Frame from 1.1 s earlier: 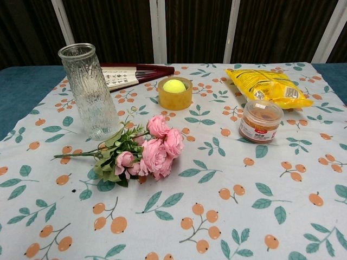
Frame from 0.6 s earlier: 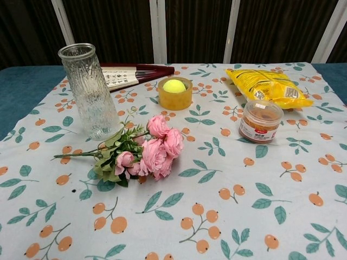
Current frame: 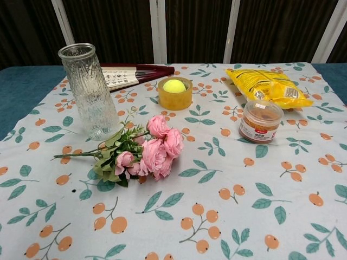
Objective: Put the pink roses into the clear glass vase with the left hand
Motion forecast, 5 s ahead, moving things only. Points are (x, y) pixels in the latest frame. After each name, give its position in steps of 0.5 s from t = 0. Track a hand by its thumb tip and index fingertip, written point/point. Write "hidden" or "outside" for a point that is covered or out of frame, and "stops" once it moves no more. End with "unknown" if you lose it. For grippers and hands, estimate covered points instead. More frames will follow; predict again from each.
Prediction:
pink rose bouquet: (137, 152) (137, 152) (137, 152) (137, 152) (137, 152) (134, 154) (144, 136) (159, 63) (117, 15) (65, 10) (57, 15)
left robot hand: outside (28, 192)/(65, 117) (87, 185)/(116, 112) (116, 182)/(138, 115) (132, 180)/(147, 119) (132, 175)/(146, 128) (143, 149)/(155, 109) outside outside outside outside

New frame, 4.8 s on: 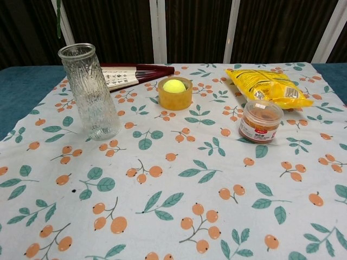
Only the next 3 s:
pink rose bouquet: (59, 14) (55, 17) (65, 19) (67, 18) (76, 14) (87, 25) (68, 29)

